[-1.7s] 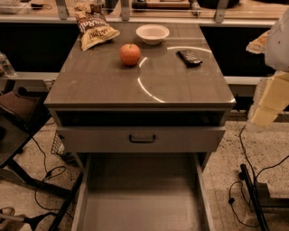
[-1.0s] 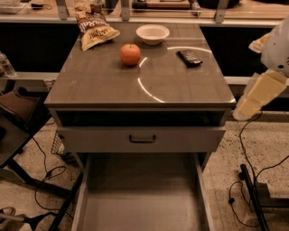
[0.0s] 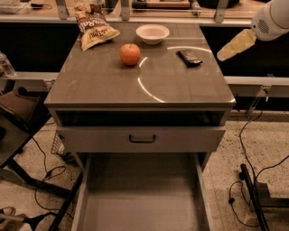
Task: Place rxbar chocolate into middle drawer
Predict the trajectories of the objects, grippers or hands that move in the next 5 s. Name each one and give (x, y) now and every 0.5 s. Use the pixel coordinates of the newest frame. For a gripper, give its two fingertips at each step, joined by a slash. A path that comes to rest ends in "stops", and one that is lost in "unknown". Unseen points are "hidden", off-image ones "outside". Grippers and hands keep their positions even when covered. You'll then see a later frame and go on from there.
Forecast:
robot gripper with yellow fingers: (219, 57)/(223, 54) (210, 54)/(214, 51) (197, 50)/(201, 47) (184, 48)/(189, 45) (173, 53)/(179, 49) (168, 58)/(174, 53) (167, 62)/(175, 55) (169, 63)/(178, 54) (174, 59)/(180, 53) (177, 56)/(182, 52) (177, 56)/(182, 52)

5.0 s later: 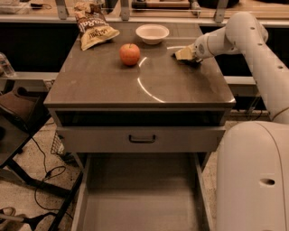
dark chocolate rxbar: (187, 59) (187, 59) (187, 59) (187, 59) (198, 41) (204, 28) (213, 30) (226, 37) (236, 64) (241, 93) (244, 111)
robot gripper with yellow fingers: (177, 56)/(182, 52) (177, 56)/(182, 52) (177, 56)/(181, 52) (177, 56)/(181, 52) (186, 38)/(191, 34) (190, 27)/(195, 22) (198, 27)/(203, 22) (210, 34)/(217, 28) (220, 60)/(229, 51) (226, 89)/(235, 78) (228, 109)/(236, 96)

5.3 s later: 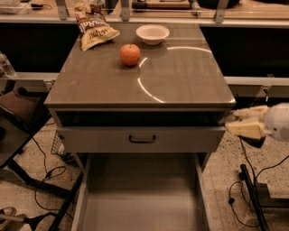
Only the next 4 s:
dark chocolate rxbar: (242, 130) (222, 169) (202, 196) (193, 201) (178, 208) (162, 209) (152, 205) (152, 204) (152, 202)
robot gripper with yellow fingers: (227, 126)/(233, 113) (209, 167)/(215, 153) (190, 195)/(194, 181) (183, 200)/(187, 186) (168, 208)/(173, 194) (153, 208)/(158, 196) (144, 205)/(149, 193) (144, 203)/(150, 191) (144, 201)/(150, 189)

